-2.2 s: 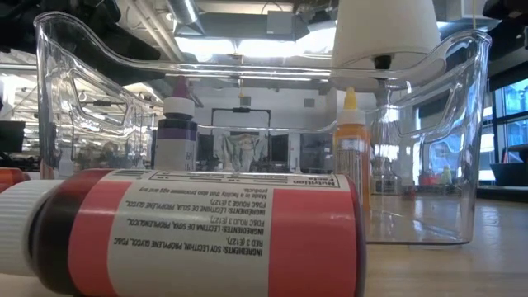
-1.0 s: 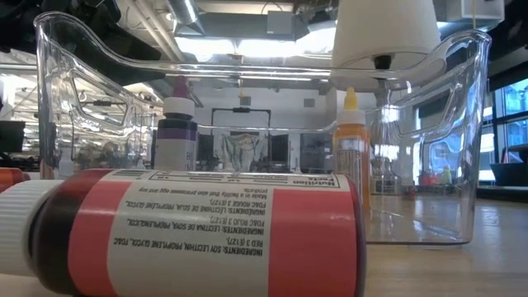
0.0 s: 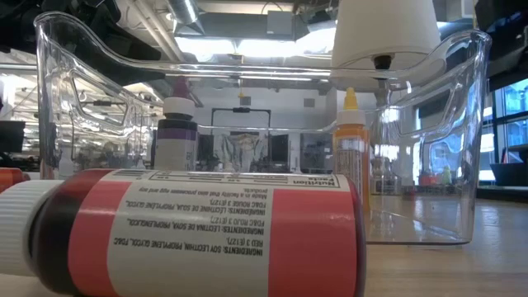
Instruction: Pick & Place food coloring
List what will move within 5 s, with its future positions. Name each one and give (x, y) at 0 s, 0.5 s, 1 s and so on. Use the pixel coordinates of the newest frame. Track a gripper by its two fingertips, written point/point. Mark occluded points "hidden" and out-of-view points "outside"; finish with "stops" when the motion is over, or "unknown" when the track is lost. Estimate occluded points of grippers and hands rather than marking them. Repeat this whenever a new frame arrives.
blue food coloring bottle: hidden hidden (375, 8) (331, 44) (311, 84) (310, 122) (298, 145) (248, 171) hidden hidden hidden
robot's right gripper: outside outside outside outside/(331, 14) (315, 36)/(307, 45) (318, 91)/(308, 95) (318, 103)/(307, 105) (317, 103)/(307, 105) (316, 103)/(307, 104) (306, 87)/(296, 90) outside

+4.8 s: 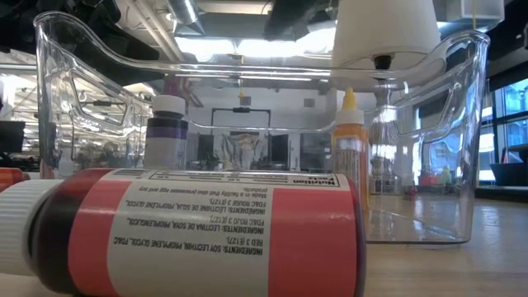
blue food coloring bottle: hidden hidden hidden hidden hidden hidden (290, 61) (345, 19) (345, 6) (308, 11) (279, 15)
robot's left gripper: (164, 72)/(159, 56) (164, 71)/(159, 55) (164, 71)/(159, 55) (164, 71)/(159, 55) (164, 71)/(159, 55) (164, 71)/(159, 55) (164, 71)/(159, 55) (164, 72)/(160, 54) (164, 70)/(159, 51) (182, 21)/outside (241, 14)/outside
robot's right gripper: (278, 15)/(266, 35) outside/(246, 2) (237, 115)/(236, 110) (253, 181)/(249, 166) (267, 203)/(261, 187) (271, 195)/(268, 186) (303, 41)/(296, 44) (366, 16)/(356, 22) outside outside/(271, 10) (273, 1)/(269, 15)

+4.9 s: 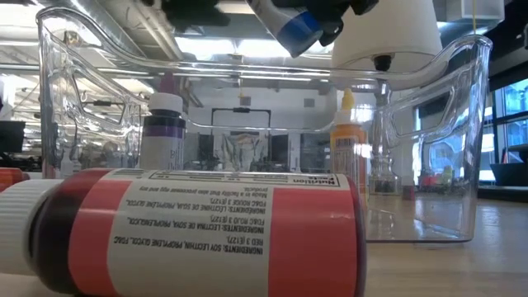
blue food coloring bottle: (279, 15) (279, 17) (279, 19) (279, 21) (271, 33) (262, 46) (253, 54) (240, 84) (229, 134) (225, 152) (224, 153)
robot's left gripper: (229, 19)/(221, 1) (254, 9)/outside outside outside outside (252, 4)/outside (244, 29)/(240, 15) (236, 62)/(233, 53) (234, 112)/(230, 105) (233, 122)/(228, 115) (231, 103)/(226, 93)
robot's right gripper: (273, 0)/(269, 14) (271, 10)/(269, 22) (271, 12)/(270, 24) (272, 12)/(270, 25) (272, 11)/(270, 25) outside/(314, 16) outside/(334, 14) (345, 8)/(329, 31) (352, 20)/(336, 42) stops

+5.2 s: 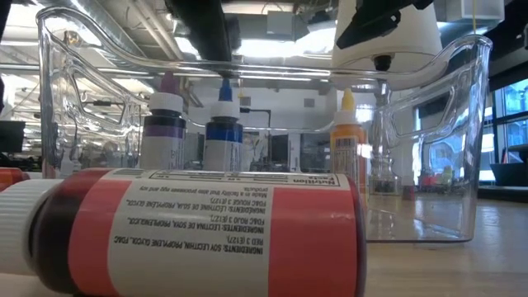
small magenta bottle with white cap: (408, 186) (408, 186) (408, 186) (408, 186) (408, 186) (408, 186) (408, 186) (408, 186) (408, 186) (408, 186) (398, 132)
robot's left gripper: (228, 74)/(223, 60) (198, 25)/(195, 13) (130, 69)/(132, 60) (118, 90)/(115, 85) (116, 91)/(112, 86) (121, 89)/(116, 79) (121, 95)/(113, 82) stops
robot's right gripper: (353, 22)/(338, 44) (353, 42)/(338, 60) (354, 43)/(338, 60) (378, 76)/(364, 81) (392, 137)/(396, 129) (396, 151)/(407, 150) (392, 160)/(408, 160) (390, 179)/(407, 176) (394, 188)/(408, 184) (399, 187)/(403, 186) (361, 141)/(365, 141)

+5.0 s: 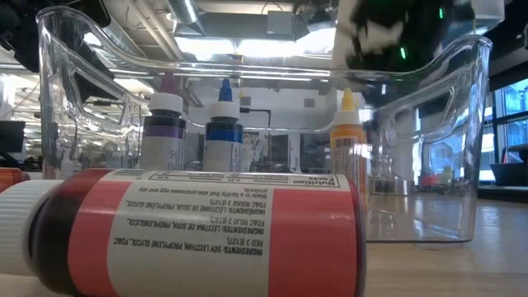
small magenta bottle with white cap: (398, 132) hidden (267, 15) (253, 137) (267, 175) (270, 183) stops
robot's left gripper: (121, 93)/(114, 81) (121, 93)/(114, 81) (121, 93)/(114, 81) (121, 93)/(114, 81) (121, 93)/(114, 81) (121, 93)/(114, 81) (124, 88)/(116, 74) (129, 88)/(123, 76) (131, 87)/(123, 74) (106, 98)/(91, 72) (64, 121)/(60, 101)
robot's right gripper: (361, 141)/(365, 141) outside outside/(250, 8) (231, 126)/(236, 130) (235, 172)/(241, 172) (254, 126)/(258, 132) (379, 27)/(369, 39) (402, 69)/(396, 74) (395, 97)/(391, 98) stops

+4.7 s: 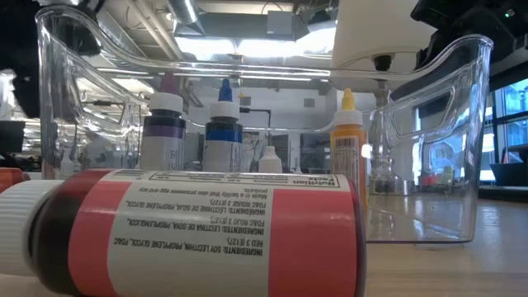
orange food coloring bottle: (7, 181) (7, 181) (7, 181) (7, 181) (7, 181) (7, 181) hidden hidden (4, 182) (7, 159) (12, 128)
robot's left gripper: (76, 120)/(69, 97) (67, 137)/(64, 122) (79, 141)/(74, 130) (80, 142)/(72, 126) (35, 163)/(35, 144) (25, 171)/(27, 165) (8, 195)/(7, 199) (4, 197)/(2, 200) (4, 198)/outside outside (64, 119)/(55, 108)
robot's right gripper: (392, 96)/(390, 98) (392, 96)/(389, 98) (392, 96)/(389, 98) (392, 96)/(389, 98) (392, 96)/(389, 98) (392, 96)/(389, 98) (391, 108)/(388, 108) (390, 109)/(388, 109) (390, 109)/(388, 109) (390, 109)/(388, 109) (376, 87)/(373, 88)

